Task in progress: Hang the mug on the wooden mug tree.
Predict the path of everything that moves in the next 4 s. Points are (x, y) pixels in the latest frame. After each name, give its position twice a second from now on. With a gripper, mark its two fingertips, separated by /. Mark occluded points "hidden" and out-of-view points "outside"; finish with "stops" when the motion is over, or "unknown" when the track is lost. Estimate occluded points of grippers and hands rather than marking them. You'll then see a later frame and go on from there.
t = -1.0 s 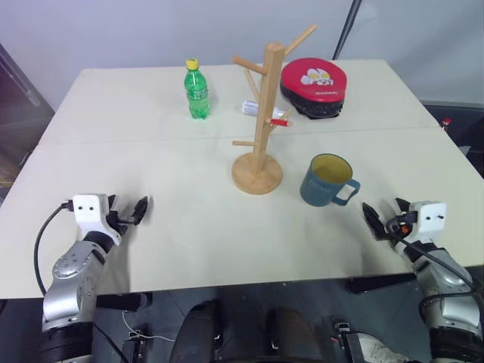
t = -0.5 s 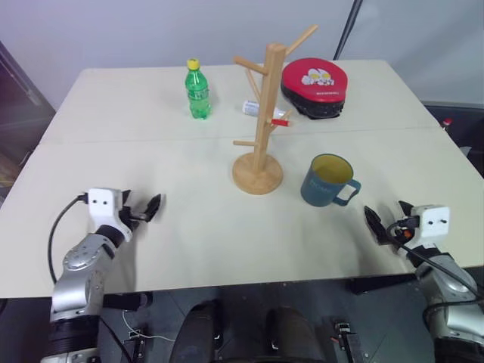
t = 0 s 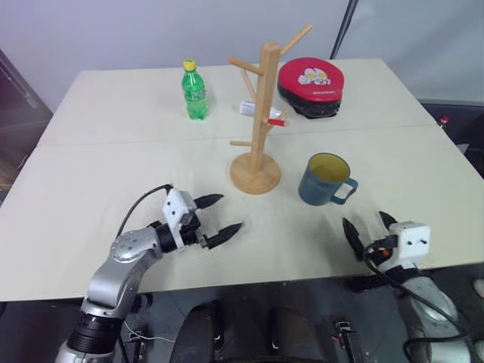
blue mug with yellow interior: (327, 180) (327, 180) (327, 180) (326, 191) (283, 191) (281, 161) (274, 155) (267, 151) (268, 150)
left gripper: (224, 196)/(242, 223) (237, 200)/(255, 232) (241, 201)/(258, 236) (240, 203)/(257, 237) (222, 188)/(240, 220) (208, 165)/(227, 197) (210, 157)/(229, 190) (210, 154)/(231, 187) (207, 152)/(229, 184)
right gripper: (343, 218)/(380, 211) (341, 202)/(372, 198) (343, 194)/(366, 192) (346, 194)/(352, 192) (304, 171)/(309, 164) (301, 135)/(306, 129) (292, 132)/(300, 126) (283, 134)/(294, 127) (293, 126)/(311, 101)

